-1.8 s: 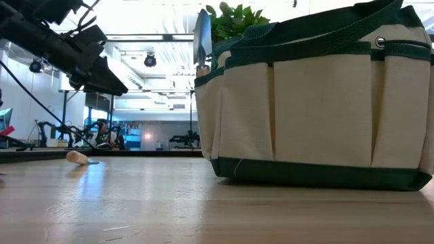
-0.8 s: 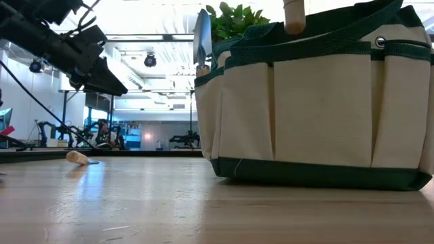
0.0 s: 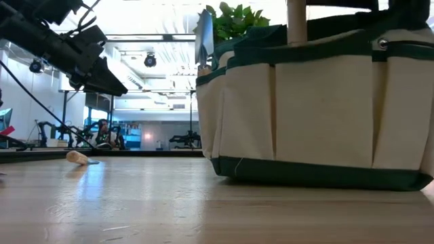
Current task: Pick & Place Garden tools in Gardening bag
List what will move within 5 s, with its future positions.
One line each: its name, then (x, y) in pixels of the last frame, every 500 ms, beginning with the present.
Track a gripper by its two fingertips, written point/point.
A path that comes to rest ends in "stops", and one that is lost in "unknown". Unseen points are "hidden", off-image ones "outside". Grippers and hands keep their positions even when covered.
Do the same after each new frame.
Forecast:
beige and green gardening bag: (320, 104) (319, 102) (321, 102) (322, 103) (323, 104) (325, 110) (327, 113) (327, 113) (328, 111) (329, 109) (328, 106)
hand rake with wooden handle: (296, 7) (285, 11) (290, 12) (303, 14) hidden (298, 52) (300, 61) (300, 61) (297, 52) (299, 47) (298, 44)
robot's right gripper: (279, 6)/(284, 11) (268, 15)/(272, 22) (269, 0)/(273, 6) (283, 8)/(286, 14) (276, 34)/(279, 38) (285, 74)/(287, 77) (289, 87)/(291, 90) (285, 90)/(289, 96) (289, 85)/(295, 94) (290, 47)/(294, 60) (290, 10)/(293, 26)

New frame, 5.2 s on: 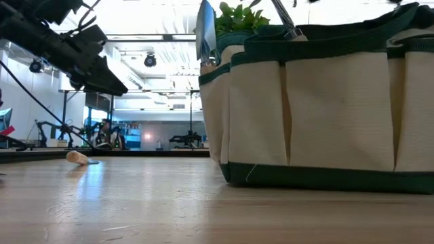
robot's left gripper: (122, 94)/(127, 91) (123, 95)/(126, 92) (109, 105)/(115, 99) (70, 127)/(86, 122) (57, 149)/(76, 143) (62, 161)/(81, 152) (64, 162)/(83, 154) (71, 164)/(90, 156) (76, 164)/(93, 157) (84, 162)/(86, 161) (93, 158)/(93, 158)
robot's right gripper: outside/(307, 12) outside outside outside outside outside outside stops

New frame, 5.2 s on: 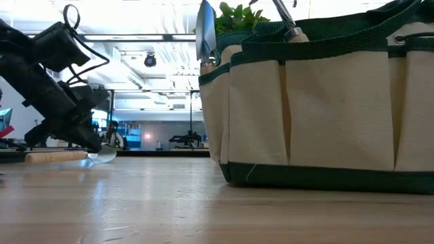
wide trowel with wooden handle: (73, 156) (73, 154) (71, 154) (76, 145) (80, 137) (99, 115) (132, 73) (153, 33) (169, 12) (186, 7) (206, 7)
robot's left gripper: (93, 158)/(93, 158) (102, 152)/(102, 152) (101, 156)/(101, 156) (108, 148)/(108, 148) (101, 144)/(101, 144) (133, 113)/(133, 113) (161, 52)/(161, 52) (176, 11)/(176, 11) outside outside outside
robot's right gripper: outside (412, 89)/(412, 89) (410, 91)/(410, 91) (410, 91)/(410, 91) (410, 91)/(410, 91) (410, 91)/(410, 91) (410, 91)/(410, 91) (404, 90)/(405, 90) (382, 81)/(382, 81) (323, 8)/(324, 8) outside

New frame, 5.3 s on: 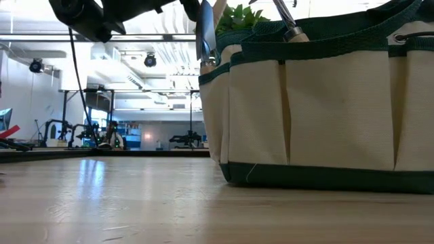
wide trowel with wooden handle: (218, 7) (217, 5) (214, 4) (212, 3) (212, 3) (220, 4) (240, 6) hidden hidden hidden (415, 10)
robot's left gripper: outside outside outside outside outside outside outside outside (193, 18)/(189, 4) (192, 20)/(190, 7) (192, 21)/(191, 7)

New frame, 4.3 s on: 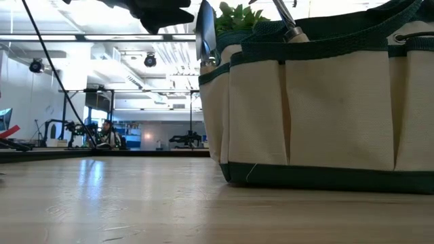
beige and green gardening bag: (328, 105) (328, 105) (331, 107) (333, 108) (333, 108) (332, 108) (332, 107) (331, 105) (333, 106) (335, 107) (336, 107)
hand rake with wooden handle: (299, 41) (299, 42) (305, 45) (309, 46) (309, 45) (309, 45) (307, 45) (306, 46) (308, 49) (313, 56) (315, 60)
wide trowel with wooden handle: hidden (417, 9) (412, 10) (411, 11) (414, 14) (416, 17) (413, 22) (410, 27) (411, 41) (409, 54) (406, 58)
robot's right gripper: outside outside outside outside outside outside outside outside outside (375, 16)/(375, 16) (366, 26)/(366, 26)

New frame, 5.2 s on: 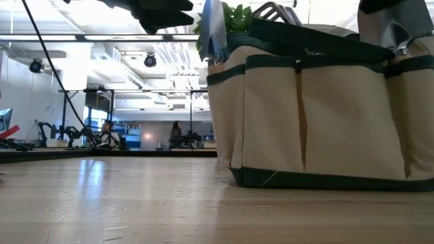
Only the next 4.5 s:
hand rake with wooden handle: (316, 60) (325, 58) stops
wide trowel with wooden handle: (407, 59) (422, 54) (424, 50) stops
robot's left gripper: (192, 21)/(192, 8) (192, 21)/(192, 8) (192, 22)/(191, 9) (190, 27)/(189, 16) (162, 67)/(154, 58) (104, 92)/(69, 83) (70, 93)/(1, 84) (44, 130)/outside (15, 168)/outside (11, 196)/outside
robot's right gripper: (368, 26)/(368, 27) (396, 50)/(396, 54) (404, 12)/(402, 26) outside/(412, 9) outside outside outside outside outside outside

